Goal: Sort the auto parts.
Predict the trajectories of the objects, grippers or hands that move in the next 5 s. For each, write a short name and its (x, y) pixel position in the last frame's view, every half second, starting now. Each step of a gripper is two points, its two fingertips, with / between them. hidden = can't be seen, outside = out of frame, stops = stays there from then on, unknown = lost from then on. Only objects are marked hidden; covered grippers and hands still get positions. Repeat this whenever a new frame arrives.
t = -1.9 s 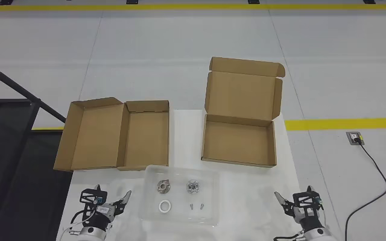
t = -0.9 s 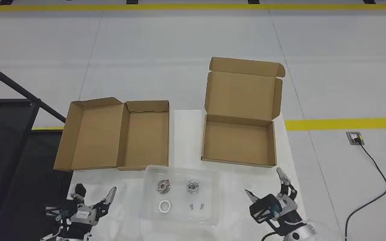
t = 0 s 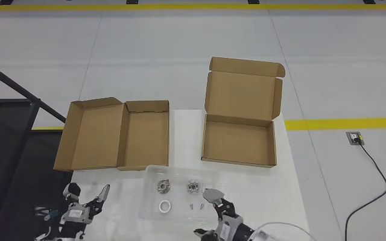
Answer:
silver round hub: (193, 187) (193, 187) (193, 187) (193, 187) (193, 187) (192, 185) (193, 173) (208, 138) (214, 132) (219, 136) (220, 137)
robot's right gripper: (196, 231)/(210, 185) (187, 234)/(191, 188) (179, 227)/(187, 183) (184, 213)/(196, 176) (184, 207)/(198, 173) (189, 192)/(195, 180) (191, 175)/(198, 161) (205, 136)/(213, 125) (203, 139)/(211, 128) (216, 136)/(225, 129) (210, 142)/(232, 125)

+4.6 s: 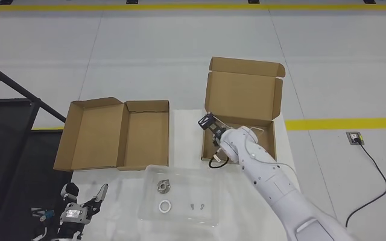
robot's right gripper: (216, 138)/(225, 130) (208, 141)/(232, 122) (206, 165)/(230, 135) (202, 187)/(218, 151) (189, 207)/(199, 169) (187, 211)/(199, 180) (186, 212)/(201, 183) (184, 212)/(206, 187) (188, 208)/(201, 196) (190, 209)/(201, 198) (193, 205)/(195, 203)

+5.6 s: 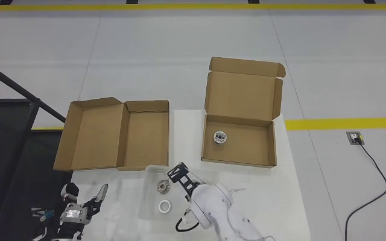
small steel bolt: hidden (189, 210) (191, 213) (197, 214) (201, 211) (201, 211) (198, 214) (195, 214) hidden hidden hidden
robot's right gripper: (194, 188)/(194, 187) (206, 154)/(207, 154) (211, 152)/(211, 152) (236, 145)/(237, 145) (239, 146)/(242, 146) (228, 143)/(252, 141) (211, 168)/(228, 157) (190, 199)/(213, 178) (182, 209)/(209, 183) (187, 211)/(200, 204) (177, 217)/(210, 202)

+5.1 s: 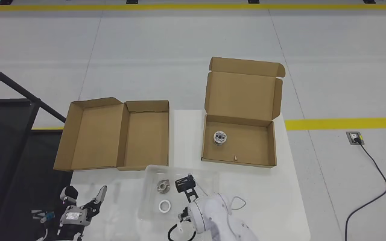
small steel bolt: (235, 158) (231, 156) (229, 153) (229, 152) (230, 153) (230, 155) (230, 155) (230, 155) (230, 155) (230, 155) hidden
robot's right gripper: (188, 213)/(202, 208) (186, 213)/(202, 209) (185, 212)/(200, 210) (189, 213)/(198, 212) (194, 208)/(194, 208) (201, 181)/(201, 181) (227, 142)/(227, 142) (241, 143)/(241, 143) (243, 143)/(243, 144) (239, 137)/(252, 144) (225, 151)/(238, 152)

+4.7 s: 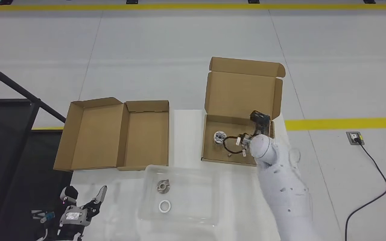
grey metal flange: (163, 186) (163, 186) (163, 186) (163, 186) (163, 186) (163, 186) (163, 186) (163, 184) (163, 180) (163, 176) (160, 169)
robot's left gripper: (68, 188)/(108, 188) (68, 188)/(108, 188) (68, 188)/(108, 188) (68, 188)/(108, 188) (70, 187)/(110, 188) (68, 186)/(109, 187) (71, 185)/(112, 186) (70, 185)/(111, 185) (70, 184)/(111, 185) (75, 182)/(115, 184) (71, 185)/(111, 185)
robot's right gripper: (239, 136)/(251, 141) (203, 174)/(217, 168) (157, 210)/(176, 192) (150, 213)/(179, 186) (151, 212)/(173, 179) (152, 203)/(168, 176) (157, 193)/(167, 178) (158, 192)/(166, 178) (161, 182)/(163, 180) (165, 177)/(167, 174) (157, 162)/(159, 159)

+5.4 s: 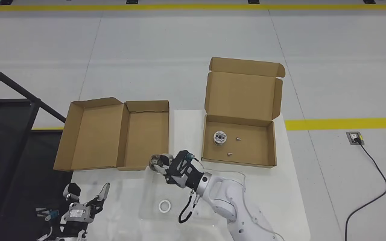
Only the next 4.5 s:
grey metal flange: (156, 163) (155, 159) (153, 156) (152, 153) (152, 153) (158, 156) stops
robot's left gripper: (71, 185)/(111, 185) (67, 187)/(108, 187) (54, 191)/(95, 188) (61, 189)/(101, 188) (61, 189)/(101, 188) (62, 189)/(102, 189) (61, 190)/(102, 189) (60, 189)/(101, 188) (63, 186)/(103, 186) (81, 190)/(116, 202)
robot's right gripper: (157, 162)/(159, 159) (131, 146)/(133, 143) (136, 147)/(138, 145) (143, 149)/(145, 146) (144, 149)/(146, 147) (154, 150)/(156, 148) (152, 158)/(162, 147) (140, 151)/(152, 139) (122, 163)/(135, 146) (143, 203)/(160, 167)

